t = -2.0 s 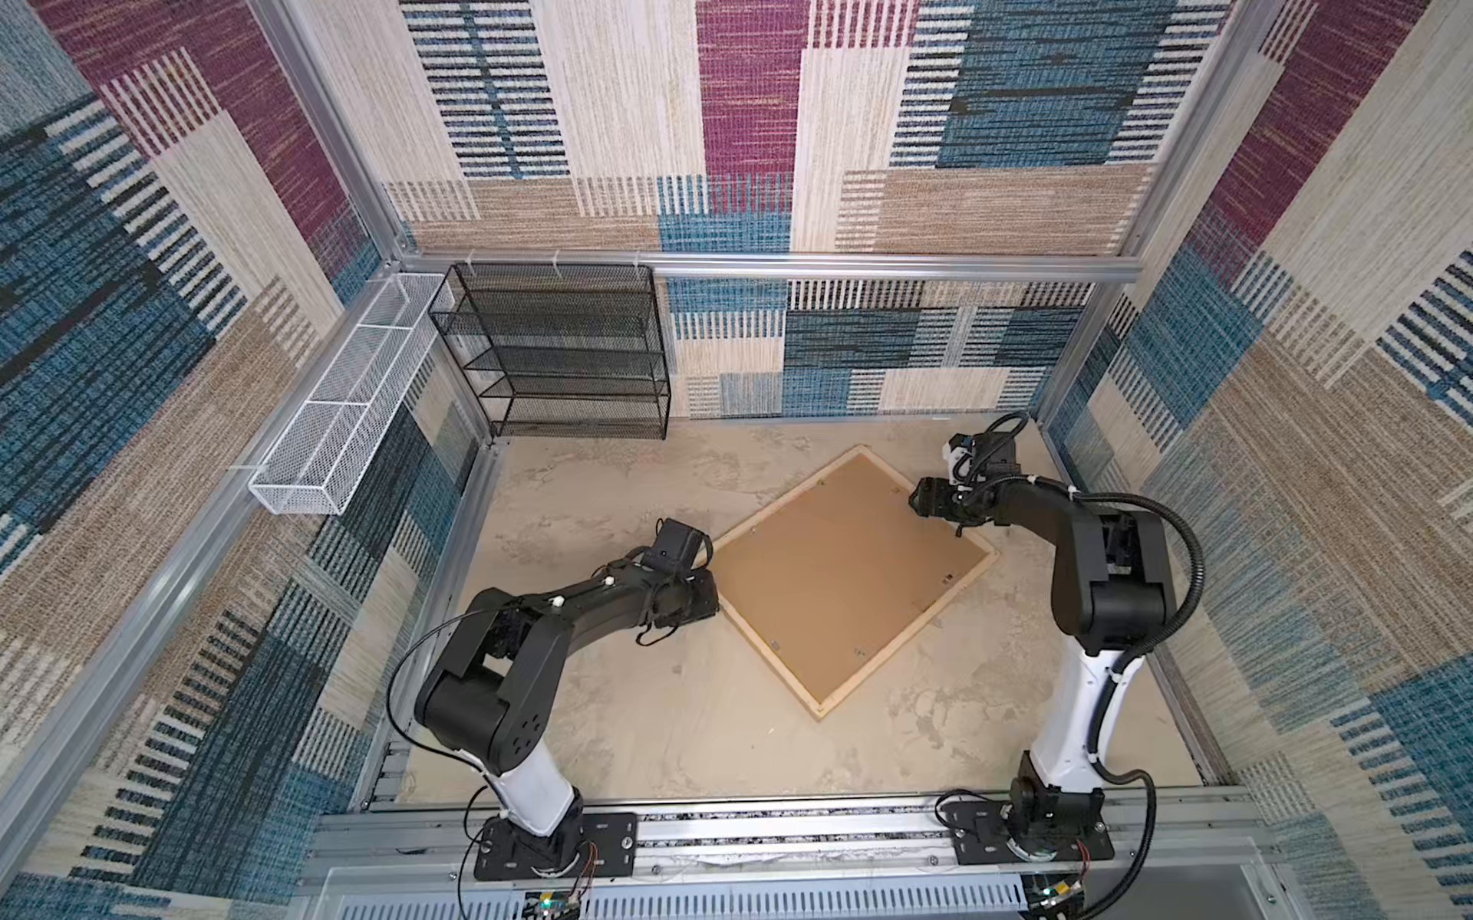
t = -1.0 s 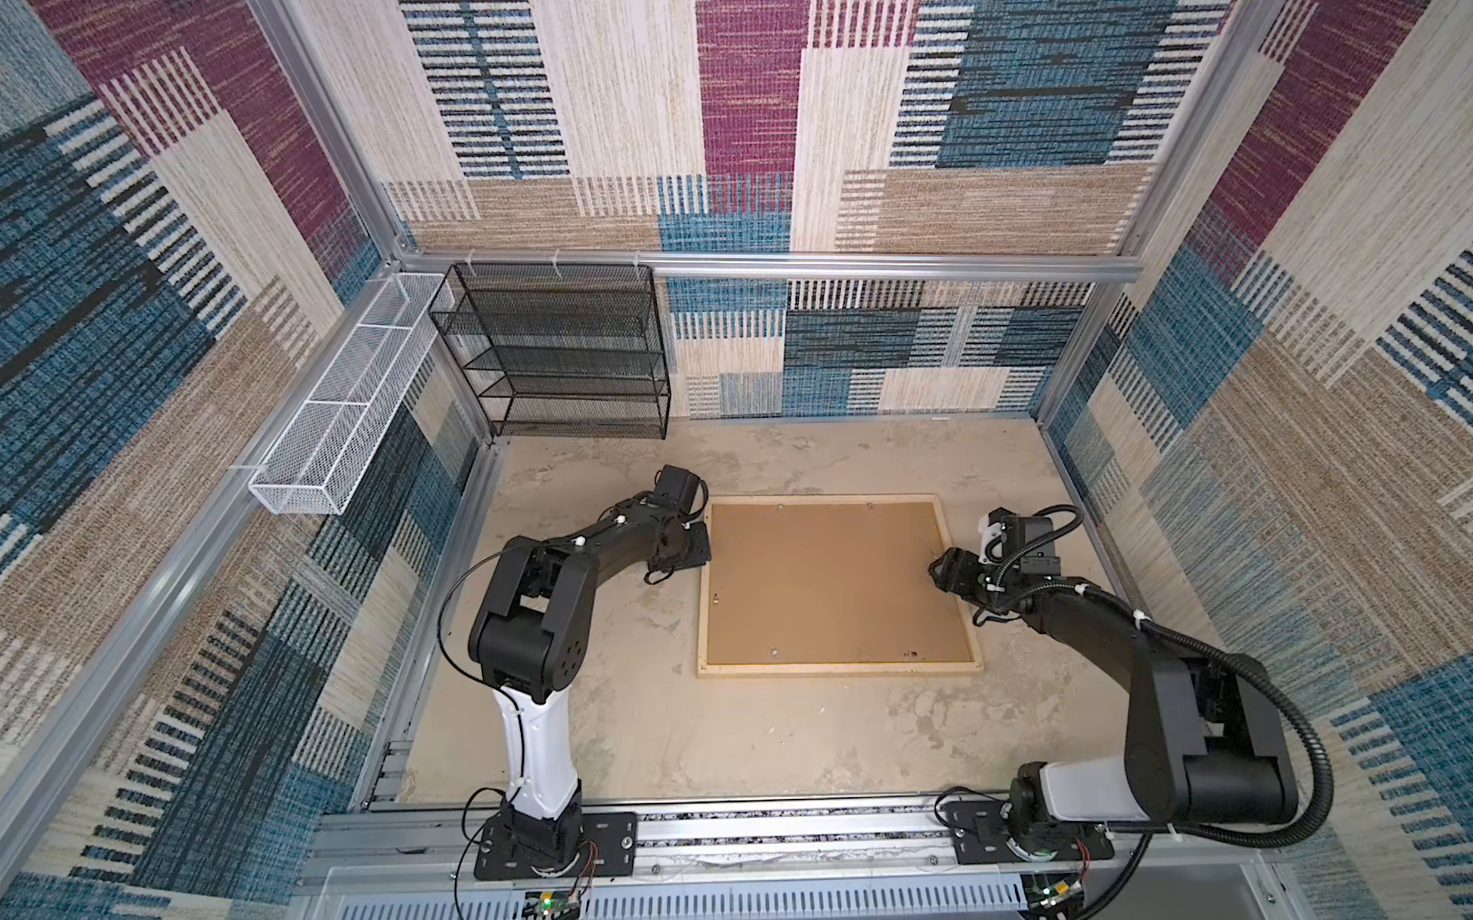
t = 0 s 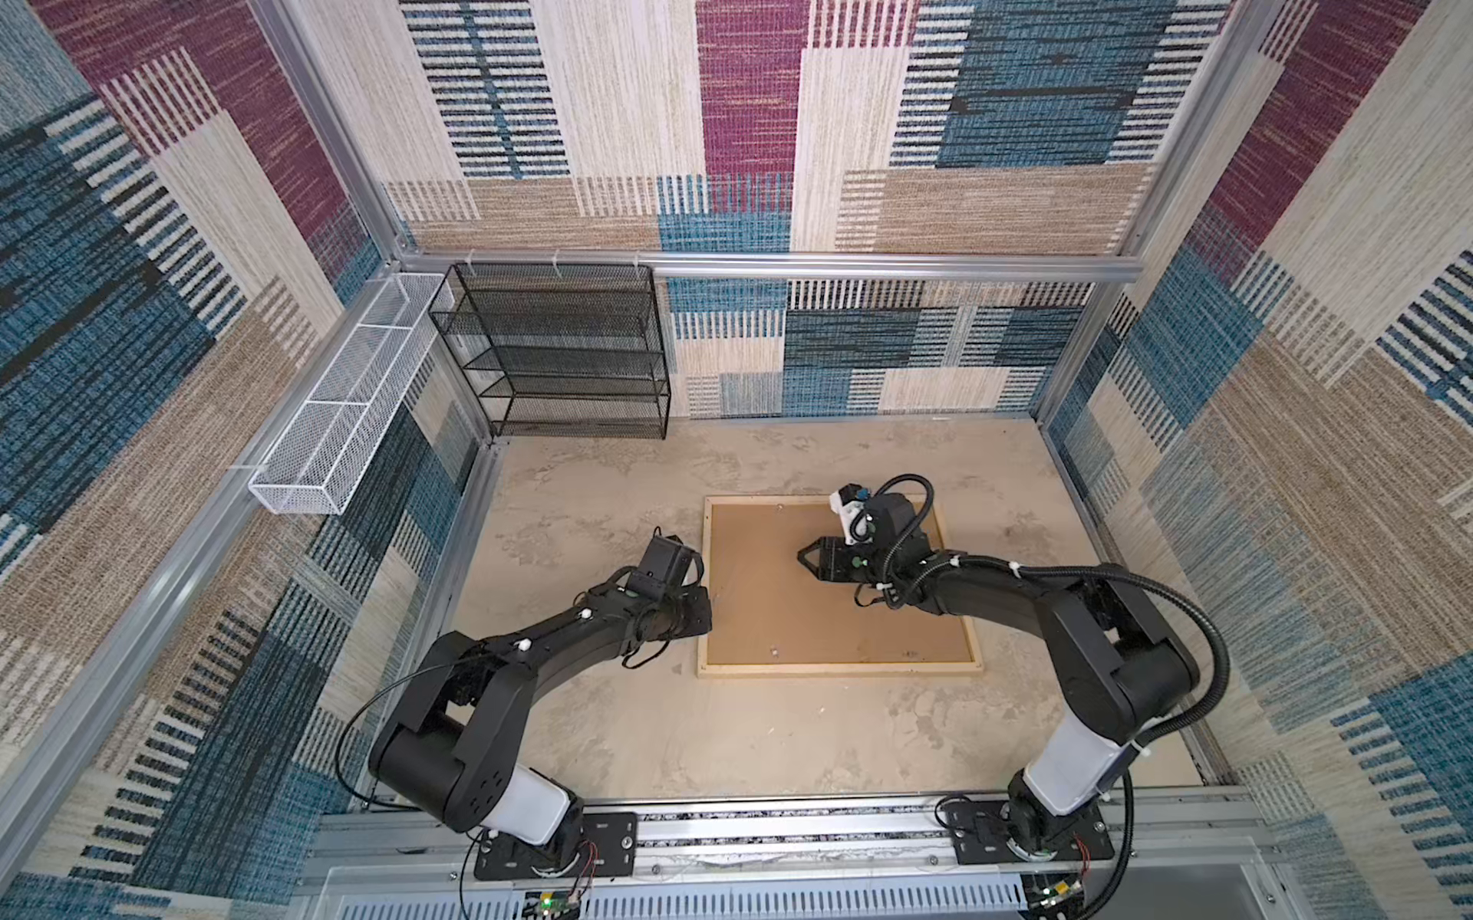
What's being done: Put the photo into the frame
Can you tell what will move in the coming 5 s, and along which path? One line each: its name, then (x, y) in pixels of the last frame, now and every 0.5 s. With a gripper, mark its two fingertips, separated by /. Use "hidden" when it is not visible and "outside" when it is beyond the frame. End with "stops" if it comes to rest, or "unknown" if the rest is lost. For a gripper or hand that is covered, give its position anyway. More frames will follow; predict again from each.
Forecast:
robot's left gripper: (694, 616)/(708, 614) (699, 615)/(709, 613) (695, 618)/(703, 617) (699, 618)/(704, 617) (700, 619)/(705, 619) (696, 613)/(700, 612) (694, 607)/(703, 606) (688, 615)/(702, 614) (694, 615)/(700, 614) (705, 594)/(713, 594) (706, 566)/(721, 568)
robot's right gripper: (799, 556)/(818, 557) (735, 589)/(746, 588) (722, 606)/(726, 605) (720, 602)/(721, 602) (715, 601)/(716, 601) (708, 593)/(709, 593) (715, 604)/(715, 604) (719, 566)/(734, 564) (761, 523)/(783, 521) (815, 496)/(844, 497) (845, 478)/(874, 481)

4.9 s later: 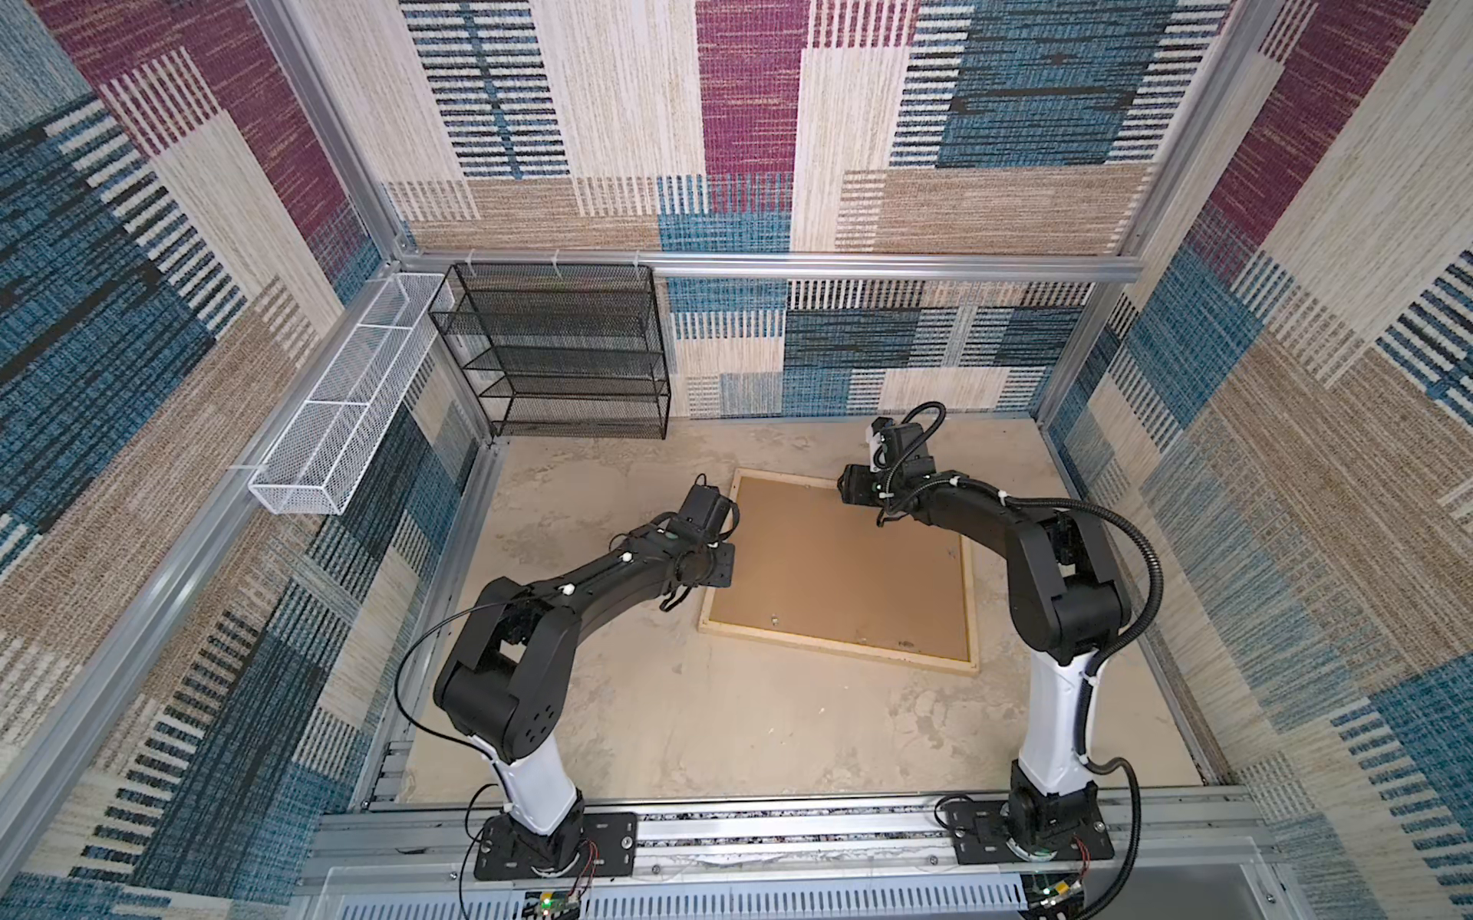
robot's left gripper: (705, 563)/(720, 565) (719, 626)/(734, 629) (723, 652)/(737, 655) (707, 641)/(720, 642) (691, 590)/(704, 588) (705, 536)/(717, 534) (703, 540)/(716, 538) (719, 567)/(732, 565) stops
robot's right gripper: (840, 482)/(870, 485) (849, 469)/(877, 472) (847, 472)/(874, 475) (870, 482)/(897, 486) (899, 504)/(926, 512) (910, 555)/(938, 565) (904, 545)/(932, 555) (837, 506)/(857, 510) (792, 538)/(809, 539) (777, 541)/(793, 543) (756, 536)/(770, 537)

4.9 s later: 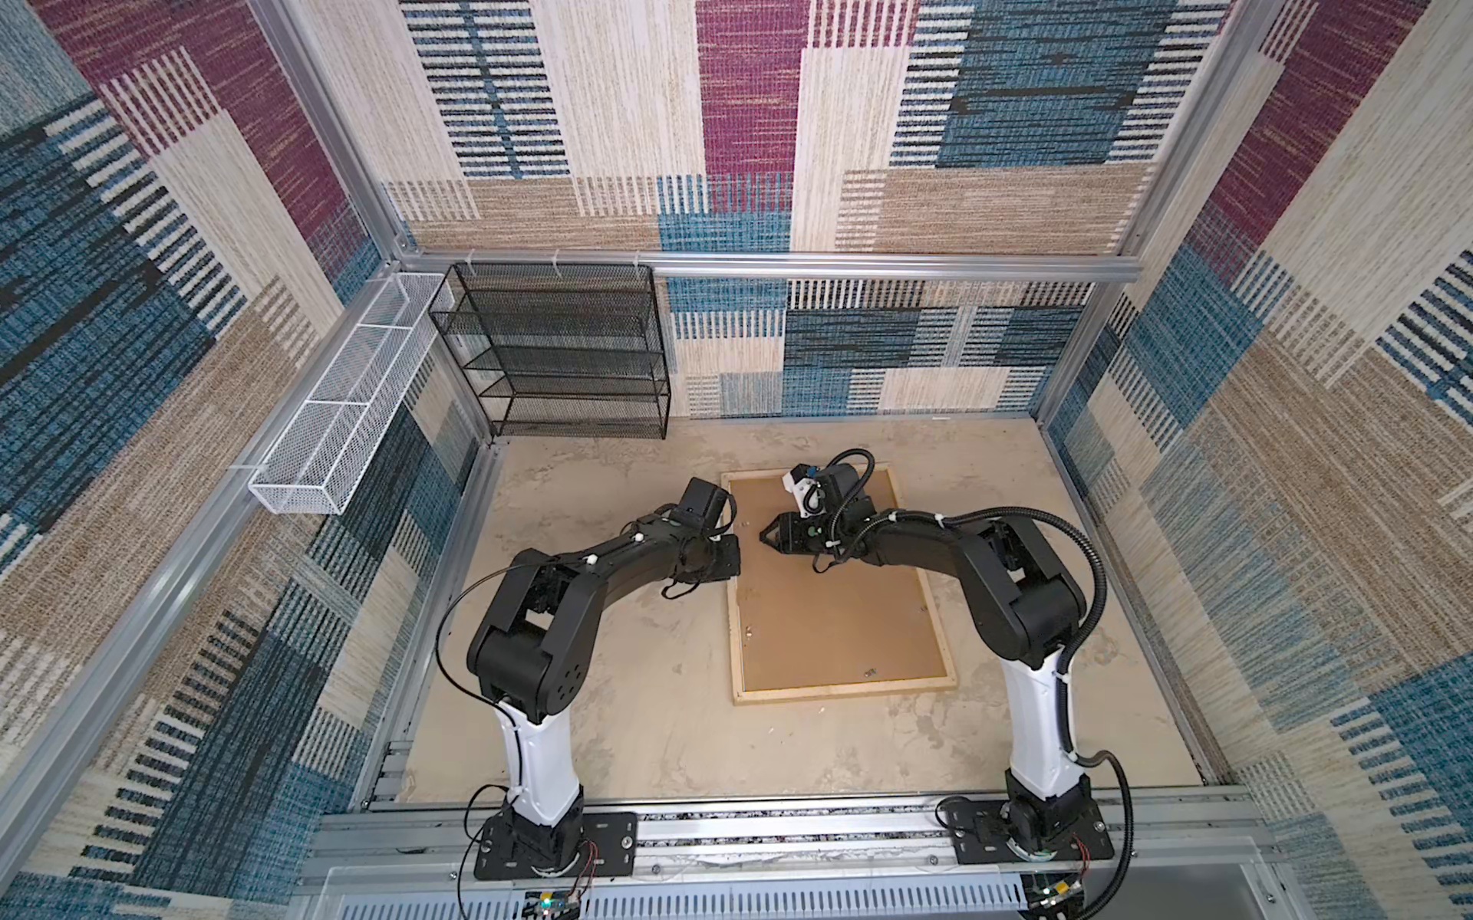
robot's right gripper: (760, 537)/(775, 538) (746, 538)/(759, 539) (745, 547)/(756, 547) (743, 553)/(752, 554) (743, 552)/(750, 553) (741, 553)/(747, 554) (737, 551)/(743, 553) (748, 532)/(755, 534) (755, 527)/(758, 527) (751, 514)/(754, 515) (744, 515)/(746, 515)

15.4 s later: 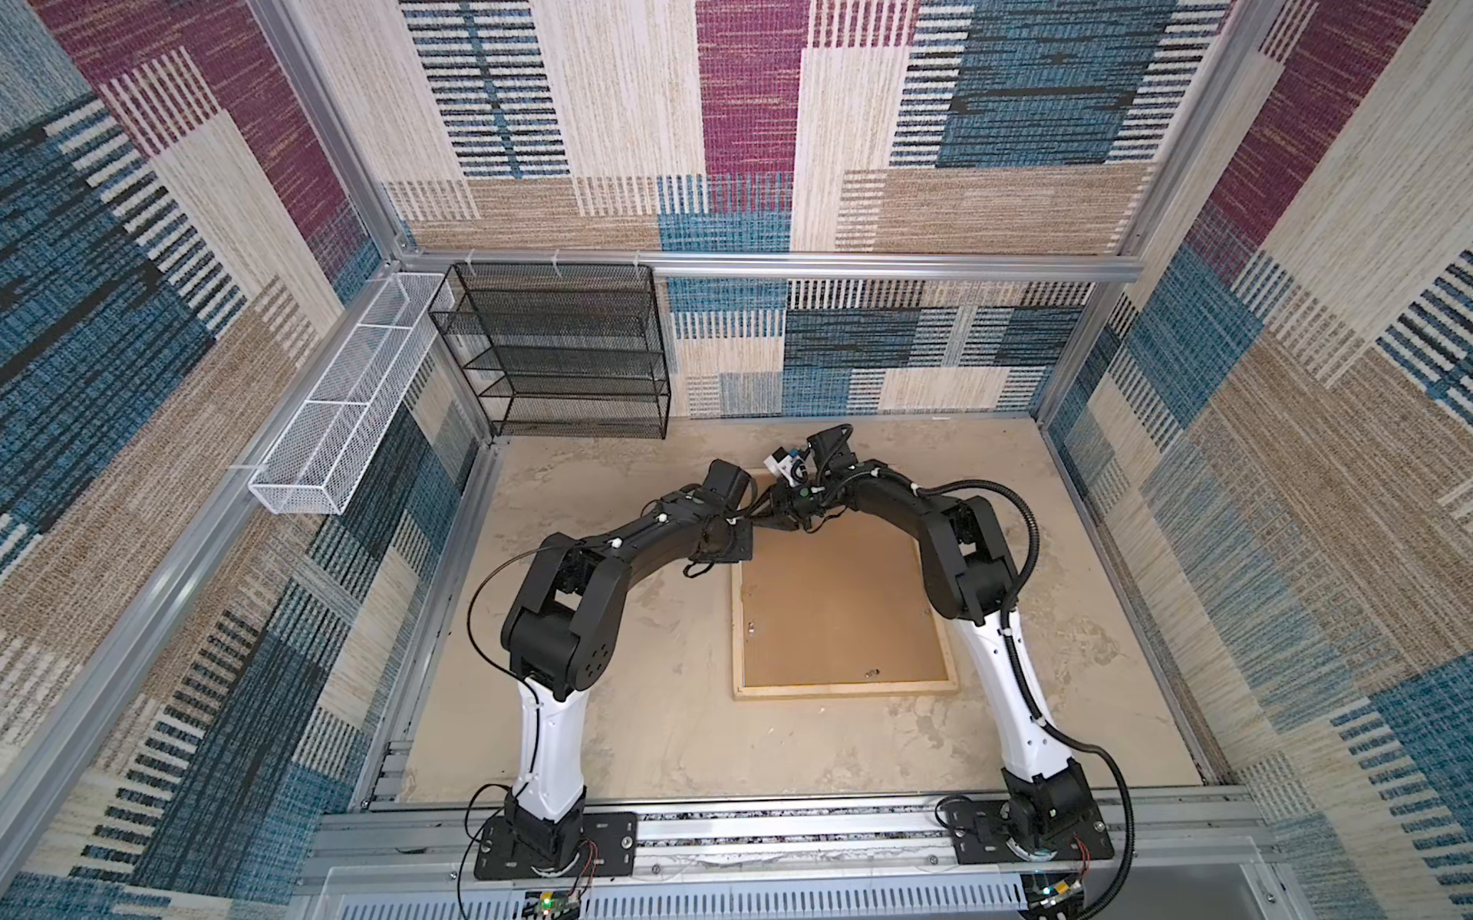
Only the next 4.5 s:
robot's left gripper: (734, 552)/(738, 552) (735, 551)/(738, 551) (735, 550)/(738, 550) (735, 550)/(738, 550) (735, 550)/(738, 550) (734, 550)/(738, 550) (729, 547)/(741, 547) (711, 611)/(719, 611) (732, 628)/(737, 628) (734, 628)/(738, 628)
robot's right gripper: (746, 520)/(753, 524) (743, 521)/(750, 525) (741, 520)/(748, 525) (741, 520)/(748, 525) (740, 519)/(746, 525) (740, 518)/(747, 523) (763, 515)/(771, 519) (777, 581)/(778, 581) (763, 635)/(764, 635) (749, 635)/(750, 635)

